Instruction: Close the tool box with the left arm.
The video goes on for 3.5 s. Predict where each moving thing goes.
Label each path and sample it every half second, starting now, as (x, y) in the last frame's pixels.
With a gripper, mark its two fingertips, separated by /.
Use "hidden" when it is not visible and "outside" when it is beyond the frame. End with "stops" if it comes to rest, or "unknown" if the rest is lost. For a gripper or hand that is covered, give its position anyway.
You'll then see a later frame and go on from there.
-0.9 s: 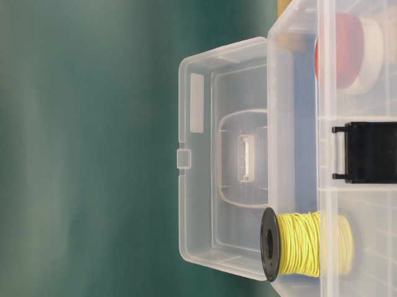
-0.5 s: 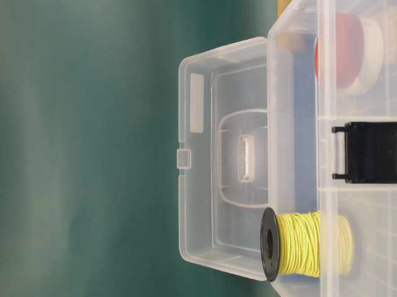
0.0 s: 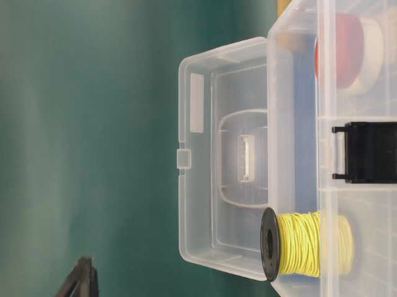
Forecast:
clear plastic toolbox lid: (231, 158) (231, 158) (231, 158) (223, 159) (209, 157) (201, 153) (242, 151) (270, 150)
black robot gripper: (91, 258)/(83, 257) (137, 215)/(131, 213) (179, 209)/(174, 205) (192, 206)/(187, 201) (170, 222)/(165, 217) (159, 261)/(154, 256) outside outside

